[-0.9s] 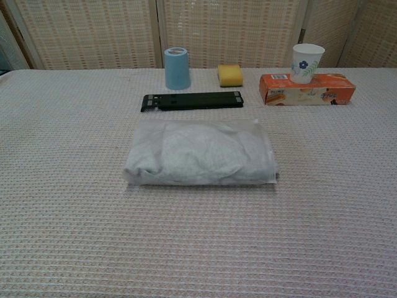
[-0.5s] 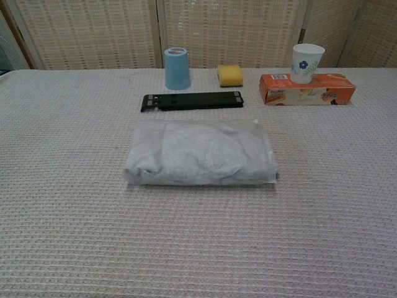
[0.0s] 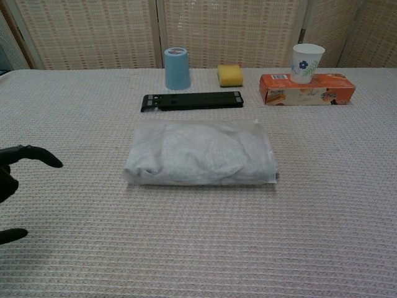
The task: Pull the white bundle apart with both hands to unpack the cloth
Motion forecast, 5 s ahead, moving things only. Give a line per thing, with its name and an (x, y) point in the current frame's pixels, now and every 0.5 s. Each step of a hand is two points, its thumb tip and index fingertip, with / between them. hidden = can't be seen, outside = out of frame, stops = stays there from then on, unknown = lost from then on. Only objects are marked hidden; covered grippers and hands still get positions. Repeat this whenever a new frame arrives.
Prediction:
left robot hand: (26, 232)/(61, 165) (109, 205)/(128, 166) (133, 186)/(145, 160) (140, 177)/(143, 166) (145, 175)/(146, 169) (147, 174)/(148, 168) (145, 170)/(146, 165) (145, 167)/(145, 162) (141, 163)/(141, 157) (134, 156)/(135, 151) (132, 151)/(133, 147)
right robot hand: outside outside outside outside (396, 168)/(379, 115) (345, 167)/(332, 138) (297, 167)/(289, 149) (279, 173)/(272, 151) (274, 173)/(271, 154) (280, 169)/(287, 162) (285, 166)/(292, 160)

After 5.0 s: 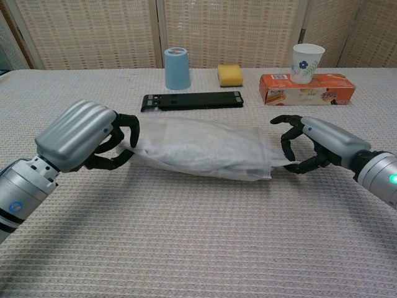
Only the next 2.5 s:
translucent plastic bag: (196, 148) (182, 149) (140, 131) (99, 121) (102, 127) (109, 135)
light grey cloth: (206, 151) (205, 152) (229, 148) (267, 145) (273, 148) (272, 152)
left robot hand: (132, 151)/(133, 147) (109, 135)/(110, 130) (65, 117)/(66, 112) (16, 104)/(16, 100) (29, 129)/(41, 88) (18, 138)/(35, 79)
right robot hand: (285, 166)/(292, 160) (313, 146)/(323, 141) (350, 127)/(359, 121) outside outside outside

